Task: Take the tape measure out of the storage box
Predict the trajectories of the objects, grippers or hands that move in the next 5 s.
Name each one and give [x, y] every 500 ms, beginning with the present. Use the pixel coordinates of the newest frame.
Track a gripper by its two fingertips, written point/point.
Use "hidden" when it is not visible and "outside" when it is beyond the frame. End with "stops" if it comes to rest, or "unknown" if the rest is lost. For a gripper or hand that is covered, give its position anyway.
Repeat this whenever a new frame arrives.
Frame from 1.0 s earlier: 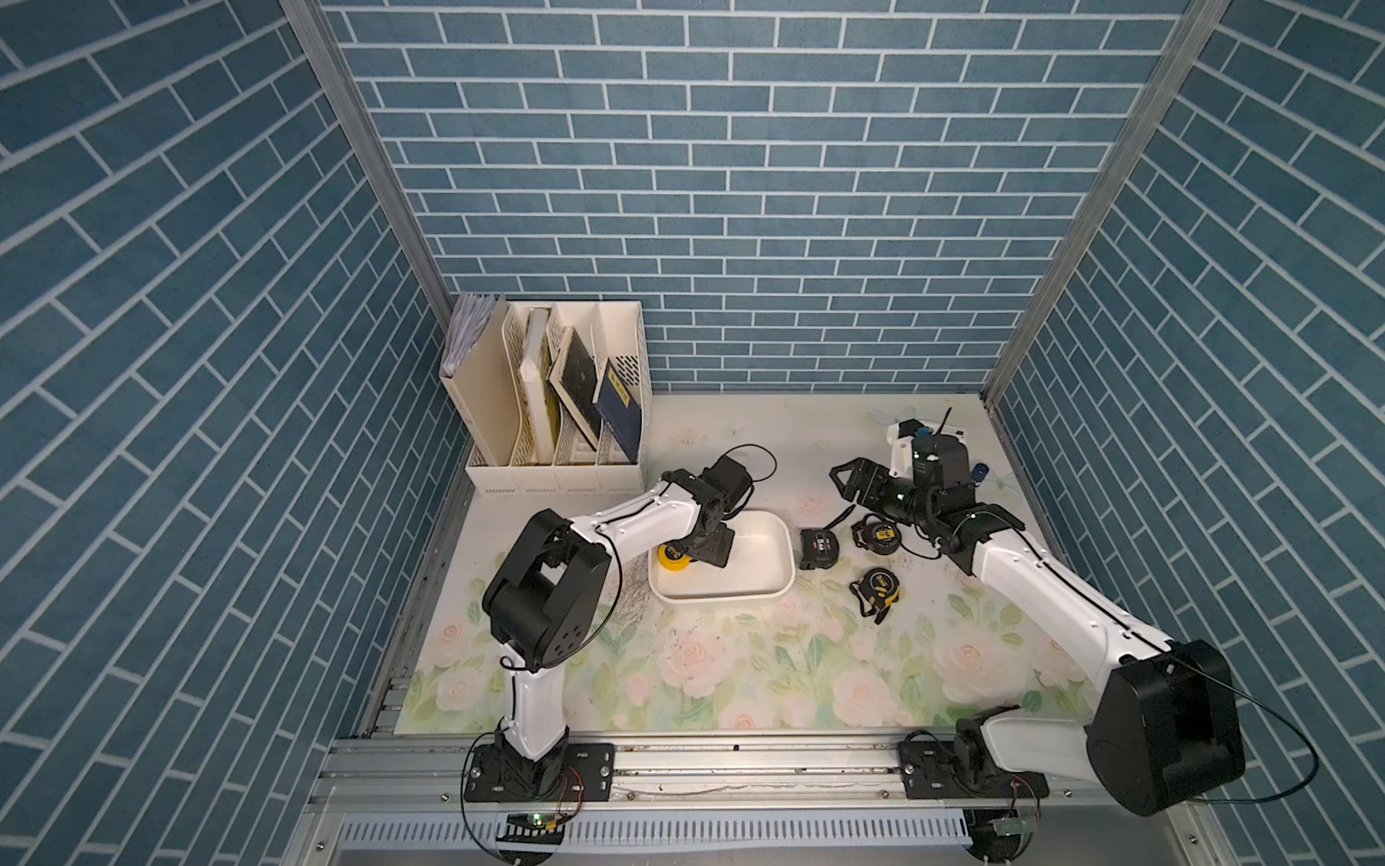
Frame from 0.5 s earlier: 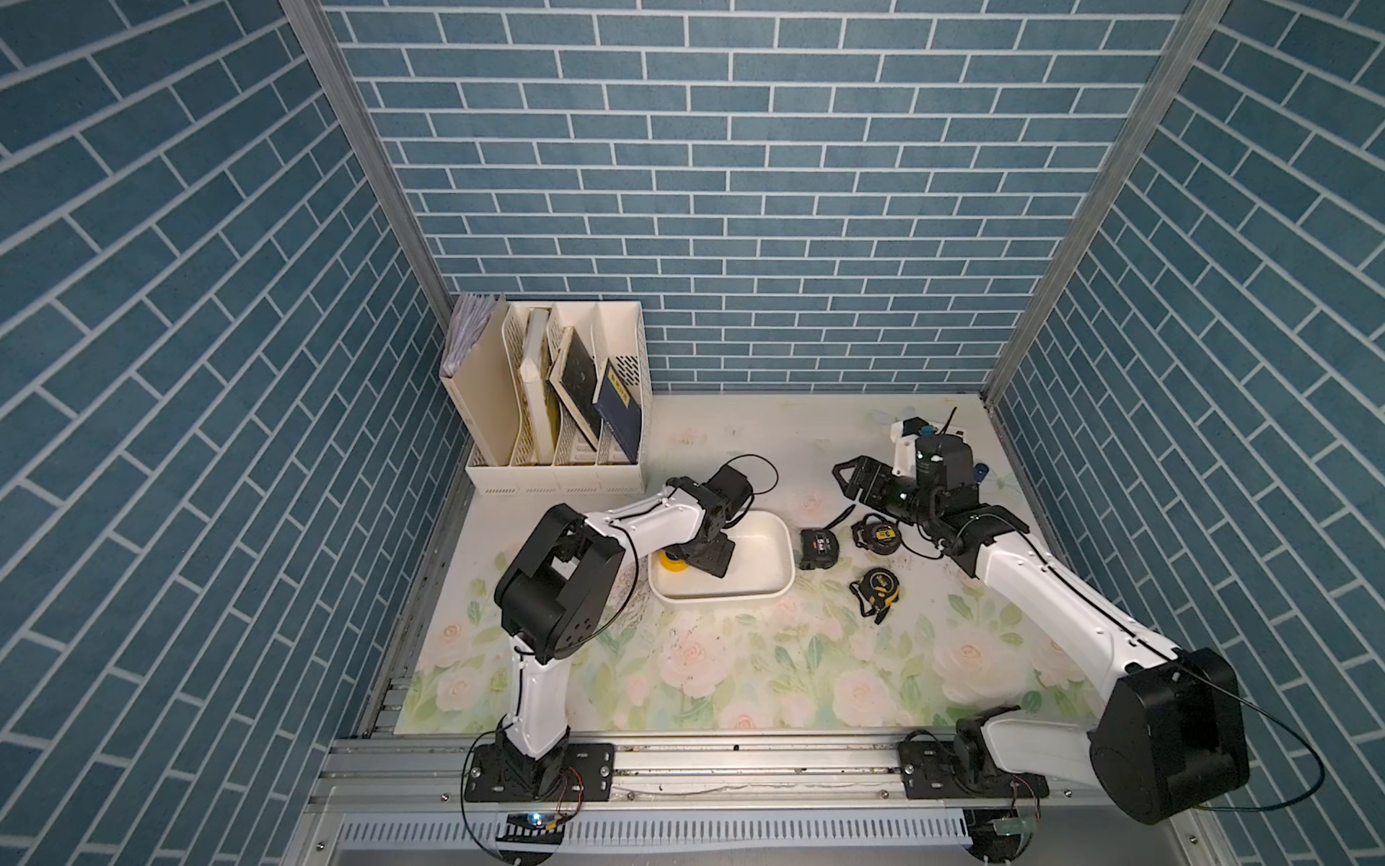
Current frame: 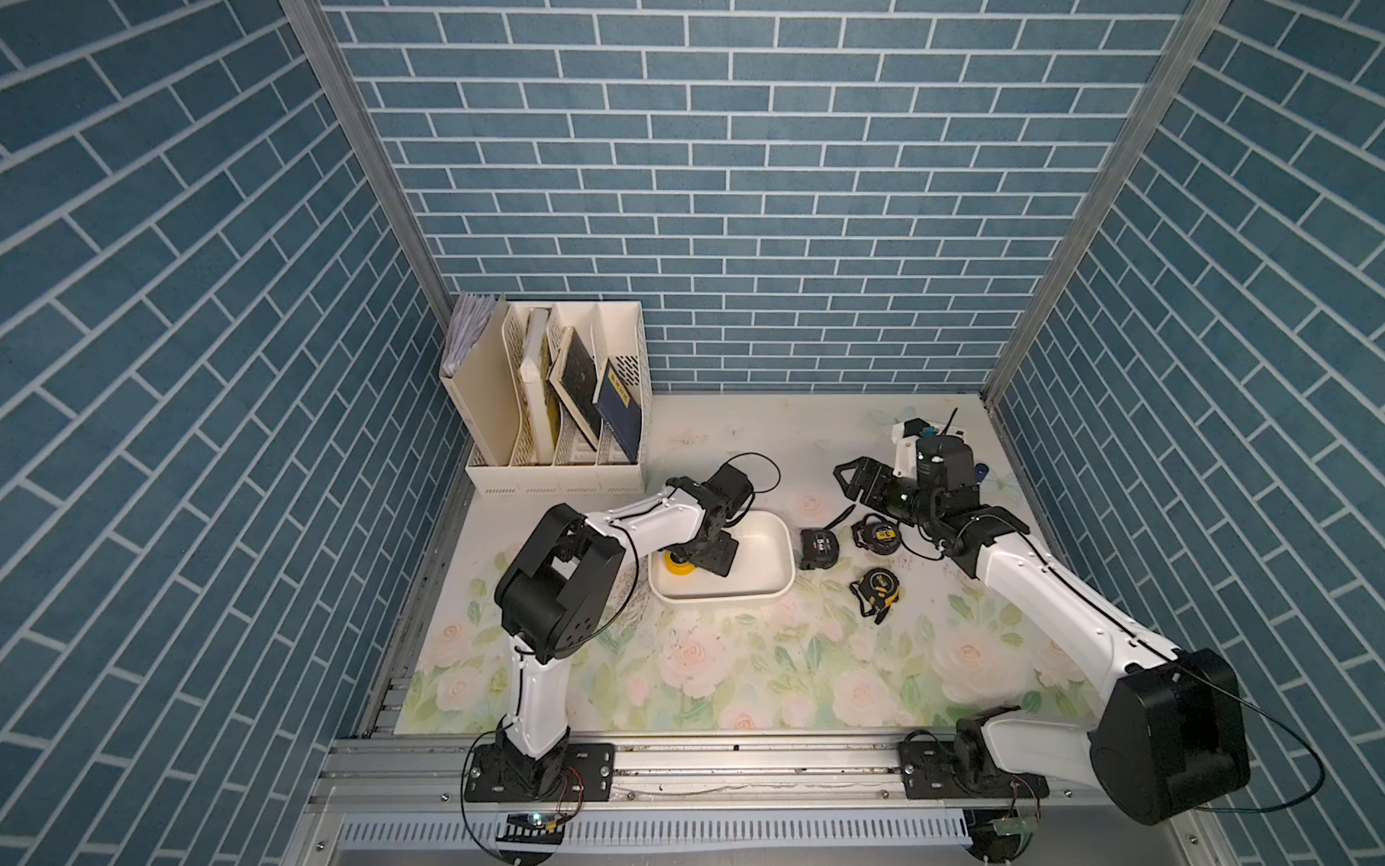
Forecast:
yellow tape measure: [679, 561] [686, 565] [686, 565] [690, 567] [704, 543] [738, 482] [779, 459] stops
robot's left gripper: [671, 546]/[716, 564] [673, 550]/[720, 569] [672, 553]/[718, 571] [680, 559]/[711, 572] [686, 548]/[719, 561] [726, 473]/[763, 476] [766, 461]/[794, 445] [776, 458]/[802, 439] [777, 464]/[802, 444] [773, 462]/[797, 441] [774, 455]/[796, 434]
robot's right gripper: [838, 468]/[867, 483] [837, 466]/[867, 480] [837, 468]/[866, 482] [838, 468]/[867, 482] [838, 469]/[867, 483] [830, 482]/[857, 493] [789, 492]/[812, 486] [794, 471]/[816, 464] [780, 459]/[798, 452] [774, 451]/[789, 446] [777, 441]/[786, 439]

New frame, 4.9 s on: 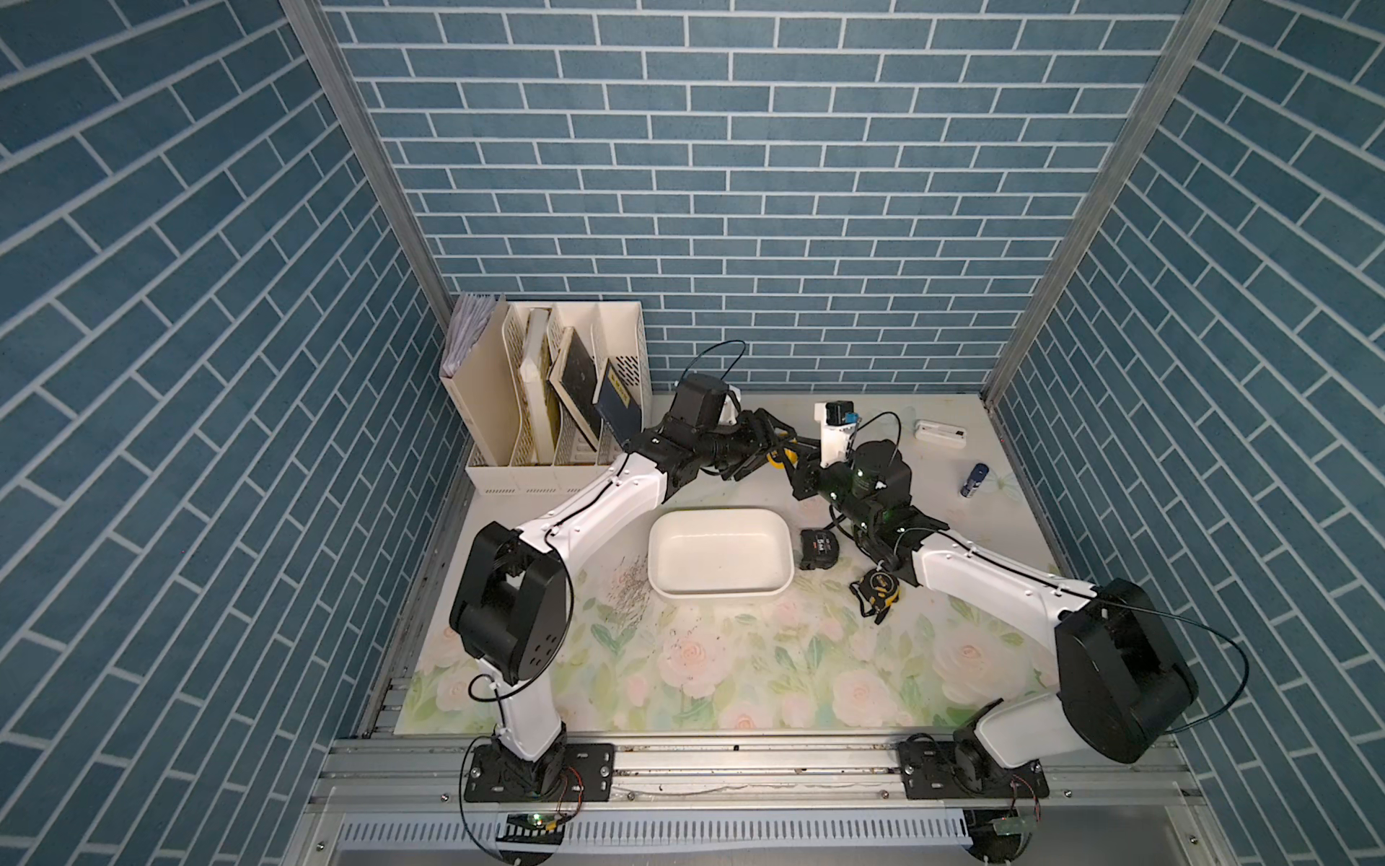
yellow tape measure: [781, 452] [783, 457] [872, 484] [912, 556] [921, 578] stops
robot's left gripper: [773, 455]/[796, 434] [774, 458]/[805, 430] [735, 436]/[770, 410] [711, 446]/[752, 424] [705, 452]/[747, 432] [704, 452]/[747, 433] [700, 453]/[744, 435] [609, 453]/[664, 446] [530, 516]/[584, 501] stops
robot's right gripper: [777, 442]/[786, 440] [775, 446]/[785, 443] [892, 474]/[903, 476] [925, 556]/[933, 564] [924, 564]/[931, 573] [915, 559]/[927, 576] [919, 543]/[948, 583] [950, 459]/[1002, 483] [918, 504]/[972, 509] stops

